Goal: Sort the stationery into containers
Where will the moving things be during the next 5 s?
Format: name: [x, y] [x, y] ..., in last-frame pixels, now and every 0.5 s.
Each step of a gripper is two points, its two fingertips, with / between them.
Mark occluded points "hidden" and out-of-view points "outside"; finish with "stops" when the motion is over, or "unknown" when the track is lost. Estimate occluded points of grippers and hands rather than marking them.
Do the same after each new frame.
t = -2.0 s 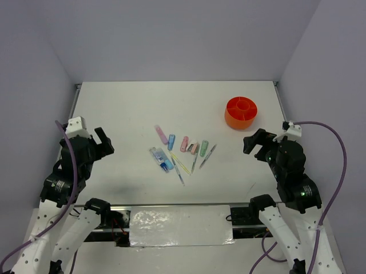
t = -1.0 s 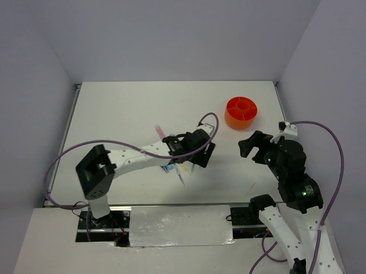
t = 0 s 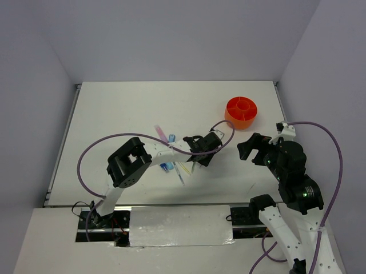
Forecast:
grey pen: [208, 156] hidden hidden [222, 160] [223, 155] [233, 125] [244, 105] hidden [247, 104] [246, 103] hidden
robot's left gripper: [201, 158]/[206, 161] [205, 162]/[206, 162] [215, 161]/[216, 162] [219, 164]/[220, 165] [217, 161]/[221, 164] [182, 158]/[199, 167] [166, 168]/[183, 177] [167, 169]/[184, 178] [170, 172]/[188, 178] [176, 174]/[189, 175] [175, 175]/[183, 174]
robot's right gripper: [239, 144]/[258, 147] [239, 143]/[258, 147] [237, 141]/[252, 148] [227, 140]/[236, 145] [222, 143]/[223, 144] [241, 100]/[243, 100] [255, 83]/[256, 84] [251, 83]/[255, 85] [246, 81]/[259, 87] [234, 89]/[249, 93] [232, 100]/[246, 103]

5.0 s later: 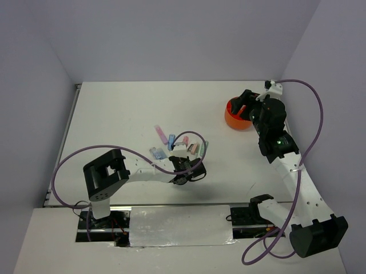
blue pen: hidden hidden hidden [185, 163] [187, 159] [188, 154] [238, 102] hidden hidden [238, 103] [238, 103]
robot's left gripper: [174, 175]/[184, 174] [178, 177]/[181, 176] [178, 178]/[180, 177] [186, 175]/[187, 175] [182, 170]/[183, 170] [171, 167]/[188, 172] [166, 172]/[186, 176] [168, 173]/[187, 178] [171, 173]/[190, 179] [176, 166]/[193, 164] [176, 163]/[190, 160]
robot's right gripper: [232, 100]/[247, 103] [230, 102]/[245, 105] [227, 104]/[241, 107] [196, 128]/[206, 128] [180, 146]/[188, 144] [181, 144]/[182, 143] [245, 88]/[246, 89] [260, 82]/[261, 83] [247, 84]/[260, 90] [251, 78]/[267, 86] [230, 116]/[245, 120]

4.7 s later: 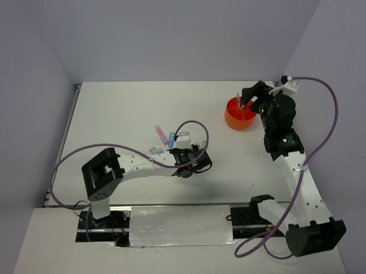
yellow pen: hidden hidden [185, 165] hidden hidden [187, 161] [186, 162] [205, 138] [233, 107] hidden hidden
robot's left gripper: [177, 165]/[193, 162] [174, 162]/[187, 159] [177, 163]/[185, 161] [180, 169]/[182, 168] [183, 169]/[185, 169] [186, 164]/[188, 164] [185, 162]/[187, 162] [173, 159]/[191, 162] [169, 167]/[187, 172] [172, 168]/[189, 176] [176, 166]/[193, 173]
robot's right gripper: [244, 89]/[259, 96] [231, 117]/[245, 121] [229, 119]/[243, 122] [221, 123]/[234, 125] [204, 135]/[216, 136] [183, 147]/[195, 146] [183, 149]/[186, 149] [192, 130]/[193, 130] [255, 83]/[256, 83] [256, 79]/[258, 80] [248, 80]/[259, 85]

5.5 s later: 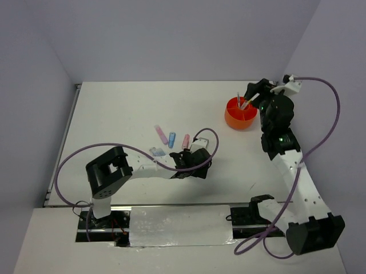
green pen: hidden hidden hidden hidden [205, 156] [226, 114] hidden [246, 96] [246, 101] stops
robot's left gripper: [191, 167]/[204, 171] [194, 166]/[200, 168] [194, 172]/[196, 172] [198, 171]/[200, 172] [193, 169]/[202, 173] [171, 165]/[190, 168] [167, 165]/[186, 170] [171, 164]/[190, 169] [202, 153]/[221, 156] [215, 152]/[232, 153] [210, 152]/[220, 152]
robot's right gripper: [249, 84]/[263, 90] [238, 116]/[251, 120] [228, 126]/[241, 129] [208, 144]/[218, 147] [199, 146]/[200, 146] [242, 89]/[244, 90] [258, 79]/[259, 80] [247, 83]/[262, 89] [255, 95]/[272, 104] [261, 120]/[280, 128] [252, 125]/[270, 132]

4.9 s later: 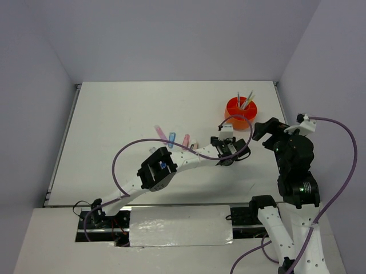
green correction tape: hidden hidden hidden [202, 163] [202, 161] [247, 115] hidden hidden hidden [250, 113] hidden
robot's left gripper: [213, 152]/[225, 152] [205, 155]/[210, 155] [191, 168]/[196, 169] [195, 169]/[199, 171] [192, 162]/[206, 169] [167, 162]/[186, 166] [155, 163]/[174, 168] [153, 159]/[173, 163] [149, 156]/[169, 159] [153, 153]/[171, 156] [175, 139]/[188, 142]
robot's right gripper: [257, 123]/[276, 130] [238, 130]/[254, 135] [227, 138]/[239, 143] [206, 149]/[216, 153] [198, 154]/[199, 155] [254, 103]/[256, 105] [262, 96]/[265, 98] [258, 99]/[261, 100] [253, 100]/[262, 106] [254, 95]/[264, 102] [233, 115]/[243, 119]

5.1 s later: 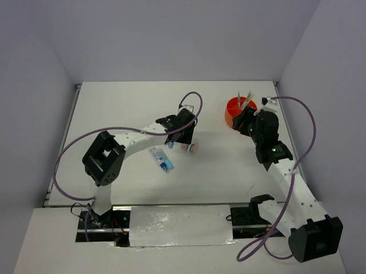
blue correction tape: [172, 140] [172, 140] [172, 141] [175, 142] [178, 145] [187, 146] [197, 139] hidden hidden hidden hidden
robot's left gripper: [175, 137]/[187, 139] [169, 133]/[181, 136] [167, 138]/[179, 140] [170, 145]/[175, 146] [170, 154]/[175, 155] [182, 153]/[187, 154] [178, 149]/[193, 156] [166, 154]/[183, 161] [162, 154]/[179, 160] stops
robot's right gripper: [234, 118]/[244, 121] [233, 123]/[243, 126] [230, 125]/[240, 127] [225, 127]/[234, 129] [208, 132]/[222, 135] [188, 136]/[199, 140] [183, 143]/[185, 143] [243, 104]/[245, 105] [259, 97]/[261, 98] [257, 102]/[259, 103] [255, 103]/[261, 106]

